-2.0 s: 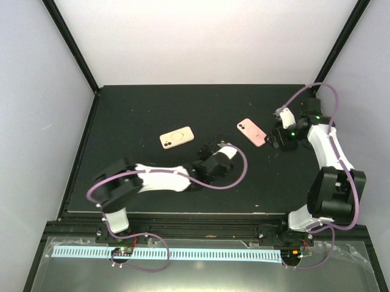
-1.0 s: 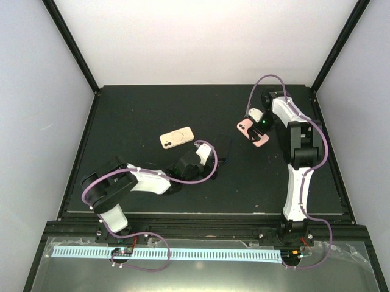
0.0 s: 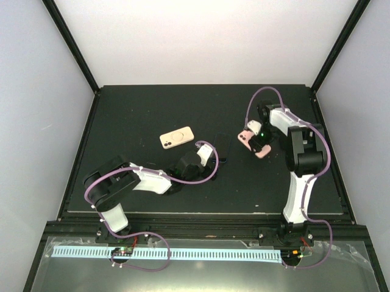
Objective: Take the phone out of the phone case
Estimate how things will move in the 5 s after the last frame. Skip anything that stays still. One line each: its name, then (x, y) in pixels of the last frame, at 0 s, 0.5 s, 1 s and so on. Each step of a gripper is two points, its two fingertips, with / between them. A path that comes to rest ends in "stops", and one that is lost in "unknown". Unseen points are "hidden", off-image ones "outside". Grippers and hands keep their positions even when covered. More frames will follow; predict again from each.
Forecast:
pink phone case: (254, 144) (258, 159) (258, 162) (247, 162) (237, 177) (231, 193) (226, 206) (223, 210) (218, 201) (216, 201) (215, 204)
teal phone with black screen: (254, 144) (258, 159) (258, 162) (247, 162) (237, 177) (231, 193) (226, 206) (223, 210) (218, 201) (216, 201) (215, 204)
left gripper: (221, 159)/(225, 161) (221, 159)/(225, 161) (221, 159)/(225, 161) (208, 158)/(213, 158) (206, 173)/(213, 173) (207, 190)/(214, 191) (207, 203)/(215, 205) (206, 207)/(210, 211) (208, 200)/(209, 205) (208, 200)/(209, 205) (205, 197)/(207, 205)
right gripper: (260, 142)/(252, 151) (263, 157)/(256, 167) (263, 159)/(255, 169) (254, 161)/(245, 172) (247, 175)/(240, 186) (242, 191)/(237, 202) (239, 203)/(235, 215) (242, 204)/(236, 213) (233, 200)/(231, 208) (231, 199)/(230, 206) (231, 198)/(229, 205)

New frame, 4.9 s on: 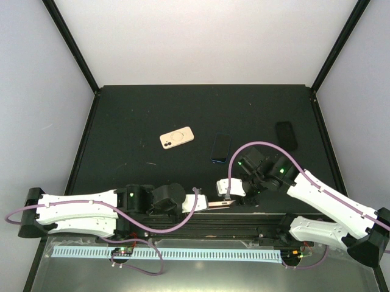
pink phone case: (214, 204) (215, 200) (217, 169) (214, 158) (216, 161) (215, 159) (213, 157) (206, 153) (202, 156) (198, 159) (197, 161)
teal phone with black screen: (214, 204) (215, 201) (217, 169) (214, 158) (216, 161) (215, 159) (213, 157) (206, 153) (202, 156) (198, 159) (197, 161)
left gripper: (208, 203)/(208, 208) (193, 175)/(203, 193) (187, 163)/(199, 181) (213, 159)/(217, 164) (214, 154)/(216, 157) (214, 153)/(215, 156) (214, 151)/(215, 154) (207, 147)/(207, 151) (203, 150)/(203, 154) (199, 153)/(199, 156) (198, 155)/(198, 159)
right gripper: (231, 199)/(230, 206) (229, 196)/(228, 203) (232, 173)/(229, 178) (227, 166)/(224, 169) (227, 168)/(225, 172) (226, 167)/(224, 171) (224, 168)/(223, 171) (224, 164)/(226, 181) (220, 168)/(221, 181) (216, 172)/(215, 180) (215, 175)/(213, 181)

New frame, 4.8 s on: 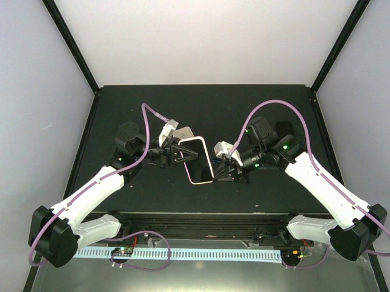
pink phone case: (196, 160) (198, 163) (199, 167) (199, 169) (199, 166) (199, 160) (209, 151) (229, 144) (242, 147) (240, 154) (239, 155)
teal phone with black screen: (196, 160) (198, 163) (199, 167) (199, 169) (199, 166) (199, 160) (209, 151) (229, 144) (241, 147) (240, 154) (239, 155)
left gripper: (197, 154)/(197, 158) (199, 157)/(199, 161) (200, 161)/(200, 164) (201, 162)/(200, 166) (201, 160)/(200, 163) (201, 154)/(201, 157) (199, 136)/(203, 140) (201, 129)/(211, 134) (224, 157)/(230, 164) (229, 152)/(238, 157) (231, 155)/(238, 158)
right gripper: (214, 174)/(213, 180) (215, 178)/(214, 183) (216, 180)/(214, 186) (215, 178)/(214, 186) (214, 172)/(214, 182) (214, 166)/(215, 173) (221, 158)/(221, 165) (236, 153)/(235, 159) (247, 153)/(245, 158) (248, 155)/(247, 161) (249, 155)/(248, 161)

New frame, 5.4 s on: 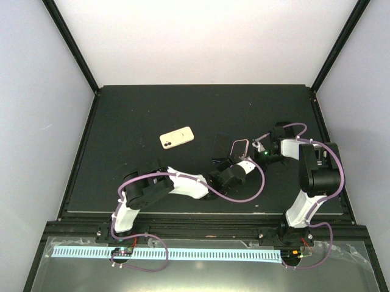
pink phone case: (238, 155) (239, 154) (242, 148) (242, 144) (242, 143) (242, 143) (247, 139) (255, 136) (258, 132) (260, 130) (260, 130)
teal phone with black screen: (238, 155) (239, 154) (241, 148) (242, 144) (241, 143) (239, 143) (221, 138) (201, 147) (189, 153) (193, 157) (201, 151)
left gripper: (230, 156)/(238, 159) (232, 156)/(239, 158) (235, 153)/(242, 155) (236, 151)/(243, 153) (236, 150)/(242, 152) (233, 151)/(238, 152) (213, 145)/(216, 147) (194, 152)/(198, 155) (184, 157)/(189, 159) (189, 161)/(194, 164) (197, 155)/(203, 157)
right gripper: (249, 155)/(248, 161) (249, 154)/(248, 160) (249, 151)/(248, 156) (248, 149)/(246, 153) (247, 148)/(244, 152) (246, 148)/(244, 152) (249, 149)/(247, 152) (257, 146)/(256, 149) (260, 142)/(258, 146) (262, 140)/(260, 144) (262, 140)/(261, 144)

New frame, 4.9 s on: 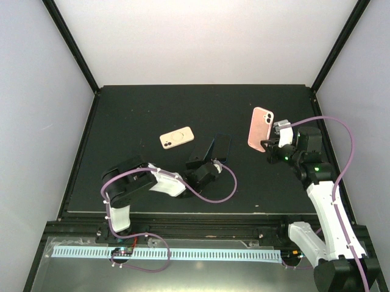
pink phone case: (261, 130) (260, 131) (260, 134) (262, 135) (266, 132) (268, 136) stops
phone in cream case: (177, 137) (177, 137) (177, 137) (177, 137) (177, 137) (177, 137) (177, 137) (177, 139) (178, 145) (181, 149) (182, 149)
left gripper: (197, 158)/(202, 160) (199, 149)/(208, 147) (191, 167)/(200, 168) (188, 176)/(197, 180) (189, 176)/(198, 180) (176, 145)/(184, 148) (174, 131)/(180, 137) (180, 128)/(182, 140) (176, 138)/(183, 149) (179, 144)/(189, 155) (177, 145)/(188, 155)
right gripper: (263, 140)/(261, 144) (262, 141)/(260, 144) (265, 142)/(263, 146) (267, 141)/(265, 145) (271, 137)/(269, 141) (266, 139)/(263, 145) (261, 143)/(256, 153) (255, 149)/(247, 164) (253, 151)/(247, 168) stops

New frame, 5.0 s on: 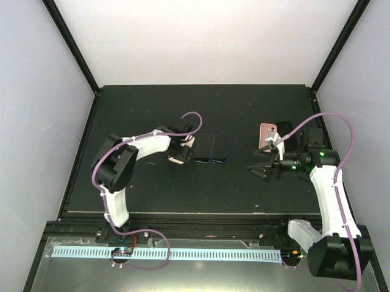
phone in cream case: (182, 149) (182, 149) (186, 154) (193, 174) (198, 183) (199, 187) (200, 188) (205, 183) (209, 159) (207, 161) (207, 162)
left gripper: (177, 145)/(188, 155) (177, 146)/(188, 155) (181, 159)/(187, 162) (189, 179)/(195, 184) (193, 188)/(197, 193) (193, 192)/(199, 199) (192, 188)/(198, 195) (178, 151)/(191, 163) (188, 152)/(196, 166) (203, 167)/(204, 170) (203, 162)/(204, 165)
right gripper: (253, 151)/(247, 168) (253, 151)/(247, 168) (251, 151)/(245, 166) (230, 160)/(230, 171) (205, 174)/(207, 187) (204, 180)/(206, 190) (205, 181)/(208, 190) (214, 177)/(216, 184) (227, 168)/(225, 173) (223, 173)/(221, 178) (223, 174)/(220, 178)

